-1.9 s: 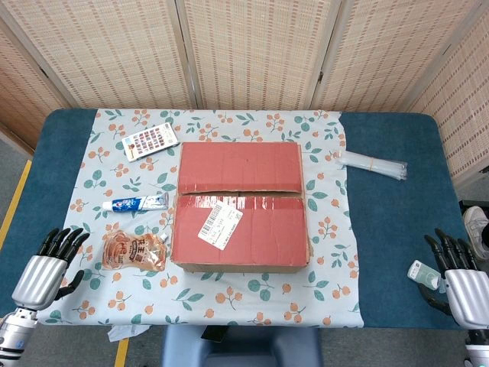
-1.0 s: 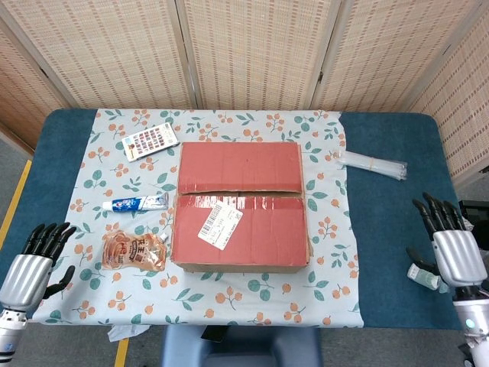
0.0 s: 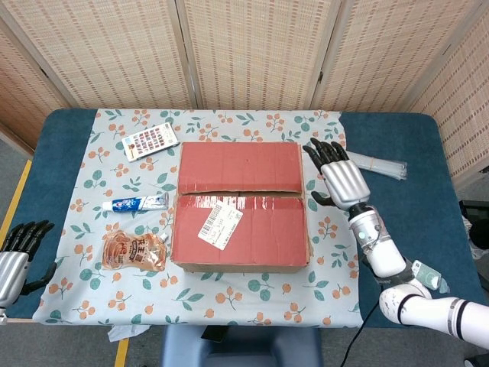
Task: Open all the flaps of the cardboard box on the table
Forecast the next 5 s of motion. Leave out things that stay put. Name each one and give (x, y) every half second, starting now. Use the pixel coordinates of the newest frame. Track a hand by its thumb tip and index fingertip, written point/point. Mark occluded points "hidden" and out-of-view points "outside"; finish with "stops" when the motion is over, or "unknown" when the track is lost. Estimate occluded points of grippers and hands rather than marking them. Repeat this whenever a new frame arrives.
cardboard box with red flaps: (240, 207) (240, 207) (240, 207) (240, 201) (240, 193) (240, 206) stops
left robot hand: (55, 264)/(53, 225) (50, 264)/(48, 225) (47, 262)/(44, 223) (42, 259)/(39, 220) (39, 255)/(33, 217) (37, 252)/(30, 213) (43, 250)/(38, 211) stops
right robot hand: (313, 193)/(303, 147) (298, 194)/(287, 147) (288, 179)/(276, 128) (279, 139)/(275, 90) (283, 112)/(285, 62) (285, 131)/(283, 81) (295, 162)/(292, 128) (296, 179)/(289, 154) (285, 193)/(275, 166) (285, 205)/(271, 176) (288, 224)/(269, 186)

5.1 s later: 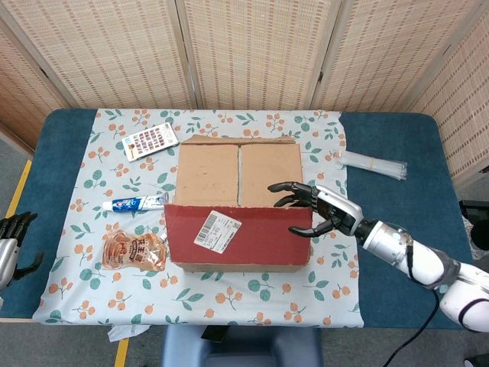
cardboard box with red flaps: (240, 205) (240, 214) (239, 225) (239, 224) (239, 224) (239, 224) (239, 224) (239, 224) (239, 224) (241, 224) (244, 225)
left robot hand: (40, 253)/(37, 214) (43, 253)/(39, 214) (44, 253)/(39, 214) (42, 253)/(37, 215) (38, 252)/(34, 216) (35, 252)/(30, 216) (33, 251)/(27, 215) (31, 250)/(25, 214) (32, 249)/(25, 212) (35, 249)/(27, 210) (40, 249)/(36, 209)
right robot hand: (289, 229)/(268, 188) (299, 293)/(272, 237) (300, 302)/(281, 260) (274, 253)/(274, 239) (236, 230)/(249, 212) (220, 227)/(239, 211) (217, 229)/(236, 214) (220, 229)/(238, 214) (228, 229)/(241, 211) (244, 227)/(256, 207) (289, 216)/(304, 209)

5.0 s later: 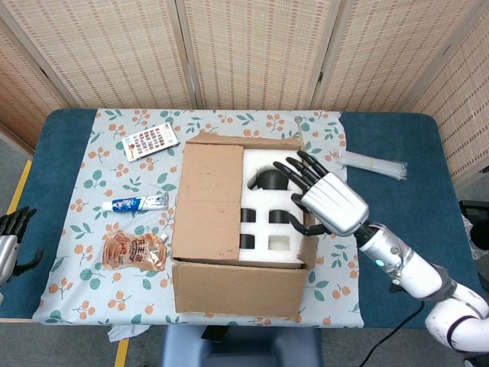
cardboard box with red flaps: (244, 225) (256, 227) stops
left robot hand: (40, 249)/(36, 209) (47, 249)/(44, 210) (58, 241)/(57, 202) (113, 234)/(125, 206) (169, 232)/(188, 218) (205, 228)/(226, 218) (240, 227)/(258, 223) (244, 222)/(256, 220) (240, 220)/(251, 216) (238, 219)/(249, 215) (234, 216)/(246, 211)
right robot hand: (289, 216)/(304, 209) (340, 246)/(356, 225) (382, 242)/(387, 215) (418, 236)/(420, 204) (444, 237)/(449, 202) (457, 229)/(463, 197) (457, 222)/(463, 188) (458, 220)/(464, 186) (454, 218)/(461, 185) (453, 219)/(459, 186) (451, 221)/(457, 187)

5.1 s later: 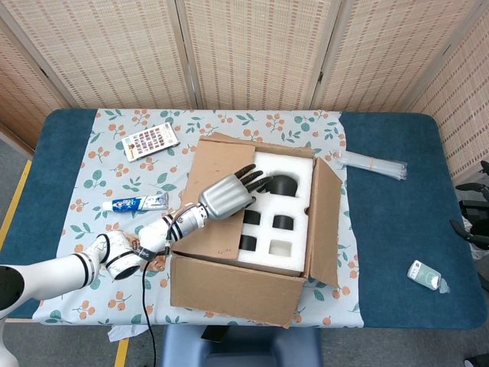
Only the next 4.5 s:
cardboard box with red flaps: (254, 228) (254, 228) (251, 226) (249, 224) (248, 224) (235, 218) (247, 224) stops
left robot hand: (234, 215)/(245, 210) (230, 213)/(241, 206) (219, 200)/(235, 188) (208, 197)/(224, 182) (184, 174)/(198, 155) (137, 159)/(146, 131) (71, 174)/(76, 139) (40, 220)/(33, 179) (19, 261)/(3, 219) (28, 266)/(13, 222)
right robot hand: (451, 221)/(456, 187) (443, 224)/(447, 190) (441, 224)/(444, 191) (437, 225)/(440, 193) (436, 229)/(439, 194) (438, 231)/(441, 195) (440, 228)/(444, 191) (434, 225)/(443, 184) (430, 233)/(443, 188) (424, 245)/(436, 201)

